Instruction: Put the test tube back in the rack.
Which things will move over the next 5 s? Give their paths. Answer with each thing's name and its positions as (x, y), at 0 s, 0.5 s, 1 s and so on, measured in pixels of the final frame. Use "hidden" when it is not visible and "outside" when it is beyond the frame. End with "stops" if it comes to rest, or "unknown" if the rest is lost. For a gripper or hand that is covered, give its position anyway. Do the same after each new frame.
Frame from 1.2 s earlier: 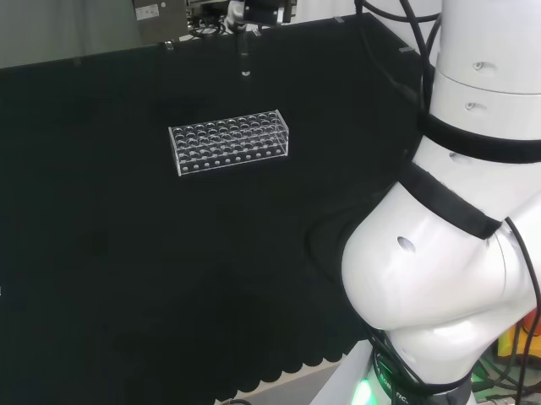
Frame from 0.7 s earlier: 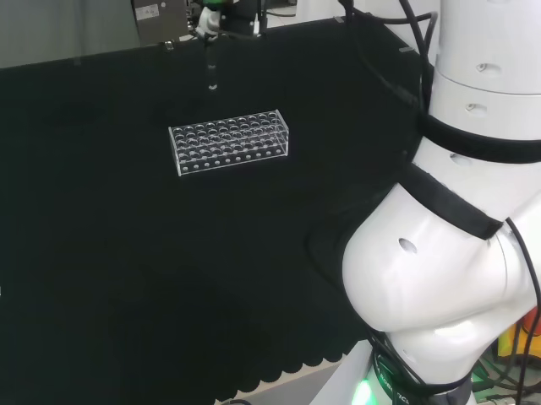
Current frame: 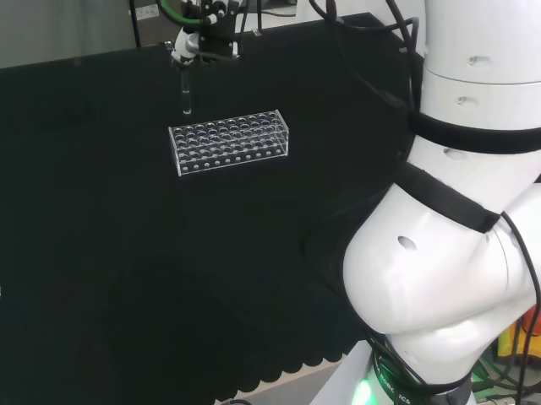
clear test tube: (185, 89) (178, 106) (178, 117) (183, 117) (179, 119) (178, 123) (182, 123) (181, 125) (180, 131) (180, 138) (179, 145)
robot's hand: (188, 61) (179, 78) (179, 90) (186, 90) (179, 91) (180, 96) (184, 96) (184, 98) (183, 104) (182, 113) (179, 120)

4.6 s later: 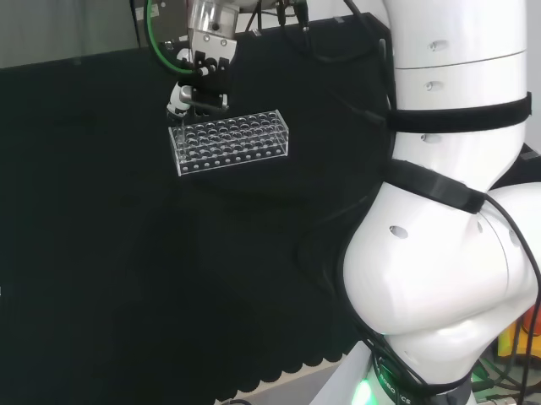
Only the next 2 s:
clear test tube: (180, 139) (178, 146) (178, 153) stops
robot's hand: (182, 115) (178, 121) (178, 132) (179, 140) (177, 129)

